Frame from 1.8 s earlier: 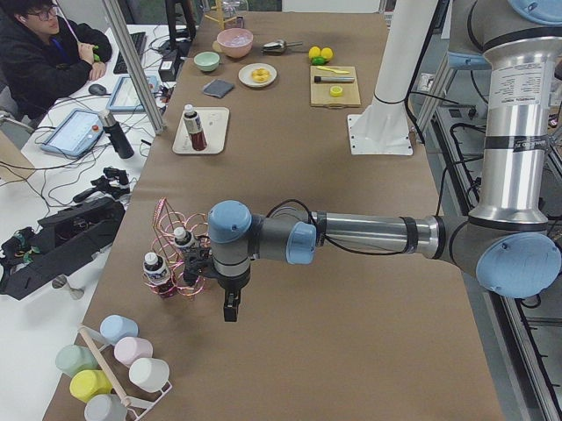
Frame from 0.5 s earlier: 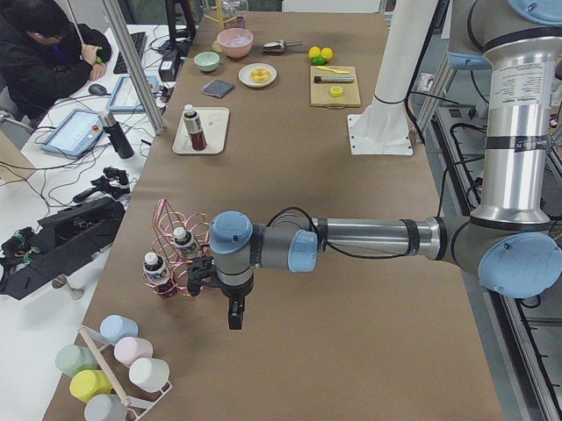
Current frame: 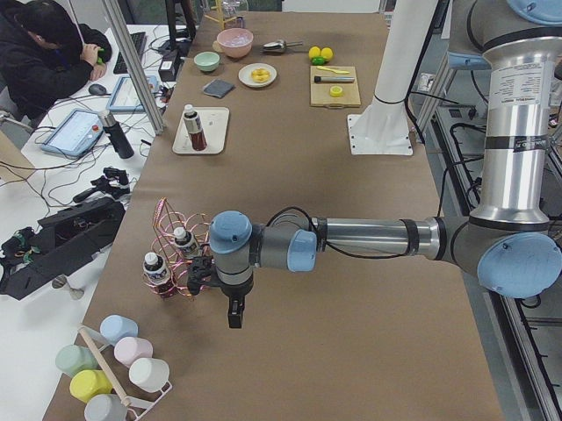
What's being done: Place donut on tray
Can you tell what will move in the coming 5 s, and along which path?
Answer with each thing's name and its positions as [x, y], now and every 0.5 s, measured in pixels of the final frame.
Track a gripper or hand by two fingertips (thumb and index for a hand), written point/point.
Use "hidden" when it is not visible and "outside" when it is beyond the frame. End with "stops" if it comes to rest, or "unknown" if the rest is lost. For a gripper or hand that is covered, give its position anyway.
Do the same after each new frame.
right gripper: outside outside outside [263, 22]/[265, 21] [262, 38]/[264, 36] [260, 53]/[263, 50] [260, 63]/[263, 60] [261, 64]/[264, 62] [262, 65]/[264, 63] [261, 64]/[262, 62] [253, 65]/[255, 63]

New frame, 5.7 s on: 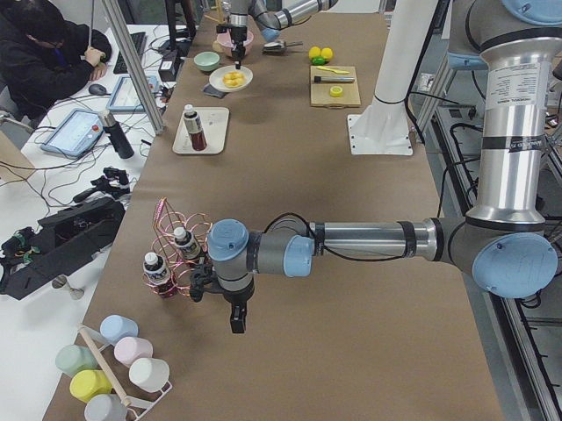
yellow donut: [234, 79] [220, 92] [207, 106] [202, 114] [203, 117] [205, 121] stops
round white plate: [231, 79] [217, 92] [203, 105] [198, 112] [199, 116] [202, 119] stops
left gripper: [238, 332]/[238, 328] [237, 331]/[237, 327] [235, 330]/[236, 325] [234, 328]/[235, 324] [233, 327]/[234, 323] [233, 327]/[234, 323] [231, 326]/[232, 322] [229, 324]/[230, 320] stops
right gripper: [237, 69]/[239, 68] [225, 81]/[227, 79] [213, 93]/[215, 91] [208, 101]/[210, 99] [207, 99]/[211, 97] [205, 92]/[214, 88] [217, 74]/[226, 71] [238, 49]/[245, 47] [255, 28]/[260, 27] outside outside
hand on the right: [91, 47]/[105, 54] [92, 47]/[106, 54] [92, 47]/[106, 54] [92, 47]/[106, 54] [92, 47]/[106, 54] [92, 47]/[106, 54] [91, 45]/[104, 52] [89, 40]/[101, 47] [87, 37]/[99, 44] stops

